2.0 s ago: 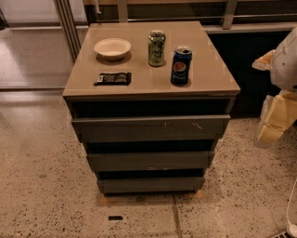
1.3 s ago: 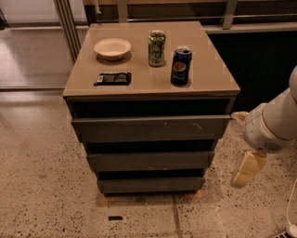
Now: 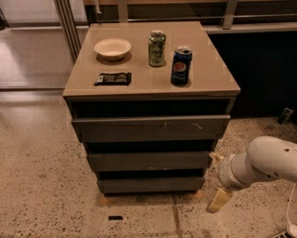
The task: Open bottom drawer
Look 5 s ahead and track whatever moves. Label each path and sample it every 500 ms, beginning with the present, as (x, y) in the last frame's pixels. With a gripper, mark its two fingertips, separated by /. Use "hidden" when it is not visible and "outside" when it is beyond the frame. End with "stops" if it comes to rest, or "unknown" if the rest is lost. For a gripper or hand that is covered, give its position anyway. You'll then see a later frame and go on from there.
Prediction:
robot gripper with yellow fingers: (210, 154)/(210, 211) (200, 165)/(199, 216) (195, 174)/(193, 222) (193, 176)/(192, 224) (190, 182)/(190, 228) (187, 188)/(189, 232) (187, 189)/(190, 233) (186, 189)/(188, 232) (182, 185)/(183, 226) (181, 178)/(182, 218) (180, 174)/(181, 212)

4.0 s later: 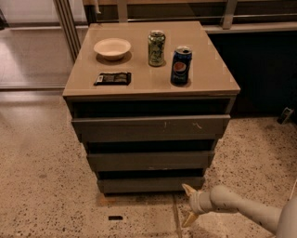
gray bottom drawer: (151, 181) (151, 181) (151, 181) (151, 181) (151, 181) (151, 181) (151, 182) (151, 183) (151, 186) (151, 188) (151, 191)
robot gripper with yellow fingers: (182, 185)/(183, 226) (181, 178)/(182, 218) (180, 174)/(181, 212) (180, 172)/(181, 207) (180, 172)/(181, 206) (179, 173)/(181, 207) (179, 174)/(181, 209) (178, 175)/(181, 212) (179, 180)/(182, 216) (181, 183)/(184, 220) (182, 187)/(186, 224)

